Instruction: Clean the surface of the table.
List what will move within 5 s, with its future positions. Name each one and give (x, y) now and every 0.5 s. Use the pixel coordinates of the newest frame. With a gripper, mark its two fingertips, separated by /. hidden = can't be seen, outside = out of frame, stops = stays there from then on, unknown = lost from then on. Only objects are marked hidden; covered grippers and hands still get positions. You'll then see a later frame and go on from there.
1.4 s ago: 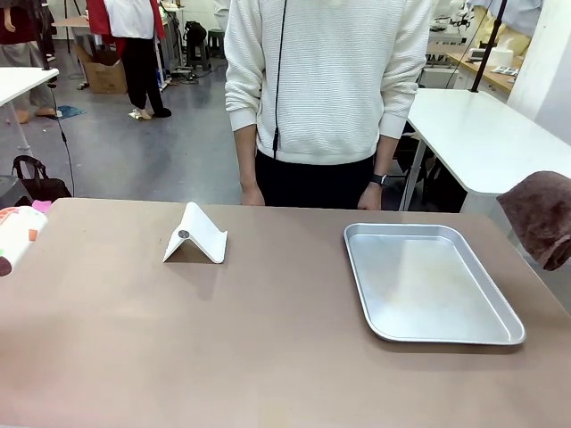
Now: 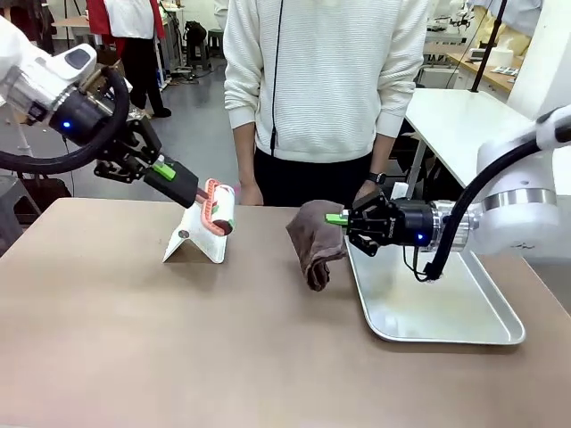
pink lint roller with black handle: (195, 195) (198, 201) (201, 204) (205, 202) (207, 208) (205, 214) (203, 218) (204, 223) stops
brown towel: (318, 241) (313, 244) (307, 249) (299, 260) (300, 261) (301, 263) (300, 264) (300, 264) (300, 264) (301, 266) (307, 269)
robot's left gripper: (172, 179)/(165, 187) (177, 178)/(170, 185) (182, 191)/(175, 197) (194, 180)/(186, 185) (194, 188)/(186, 193) (191, 194)/(183, 199) (189, 198)/(181, 203) (191, 203)/(183, 208) (199, 199)/(171, 214) (195, 199)/(171, 213) (181, 187)/(146, 207)
robot's right gripper: (325, 221)/(325, 219) (329, 225)/(329, 223) (309, 230)/(309, 228) (305, 243)/(305, 241) (307, 242)/(306, 240) (309, 243)/(309, 241) (306, 247)/(306, 245) (306, 246)/(305, 244) (310, 257)/(304, 233) (316, 263)/(308, 229) (325, 262)/(313, 226)

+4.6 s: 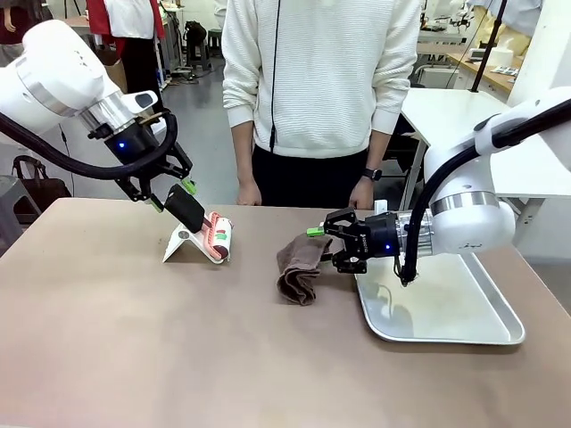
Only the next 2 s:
brown towel: (302, 267) (309, 269) (313, 271) (317, 272) (318, 272)
robot's left gripper: (194, 196)/(167, 211) (176, 187)/(141, 207) (152, 188)/(116, 212) (90, 185)/(69, 221) (47, 178)/(52, 222)
robot's right gripper: (316, 262)/(308, 230) (327, 261)/(314, 225) (346, 270)/(322, 234) (390, 265)/(376, 217) (485, 249)/(505, 194)

